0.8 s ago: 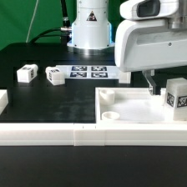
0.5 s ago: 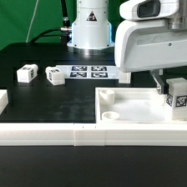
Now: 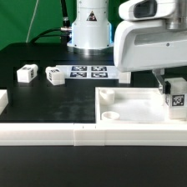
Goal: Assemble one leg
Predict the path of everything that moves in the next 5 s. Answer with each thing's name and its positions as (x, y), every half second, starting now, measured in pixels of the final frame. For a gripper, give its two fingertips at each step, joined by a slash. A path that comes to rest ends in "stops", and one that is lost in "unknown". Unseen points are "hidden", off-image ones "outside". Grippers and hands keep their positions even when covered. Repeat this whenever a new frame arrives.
robot gripper: (168, 91)/(185, 87) (160, 88)/(183, 92) (159, 86)/(184, 93) (157, 85)/(185, 95) (155, 86)/(185, 93) (155, 89)/(185, 90) (159, 90)/(185, 89) (165, 90)/(185, 88) (164, 88)/(185, 90) (167, 86)/(183, 91) (169, 85)/(183, 92)

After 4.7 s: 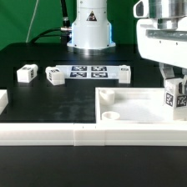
white table leg with tags: (176, 99) (176, 99) (177, 99) (177, 99) (176, 99) (176, 99) (175, 99) (171, 100) (167, 100) (164, 99) (161, 99)
white square tabletop: (141, 108) (141, 107) (141, 107) (141, 107) (141, 107) (141, 107) (140, 107) (137, 107) (134, 106) (132, 106) (130, 106)
robot gripper: (169, 86)/(182, 92) (169, 85)/(184, 92) (168, 84)/(185, 91) (163, 86)/(185, 92) (156, 91)/(185, 92) (155, 93)/(185, 90) (162, 93)/(185, 90) (159, 92)/(182, 92) (152, 91)/(180, 94) (146, 90)/(180, 96) (140, 89)/(180, 97)

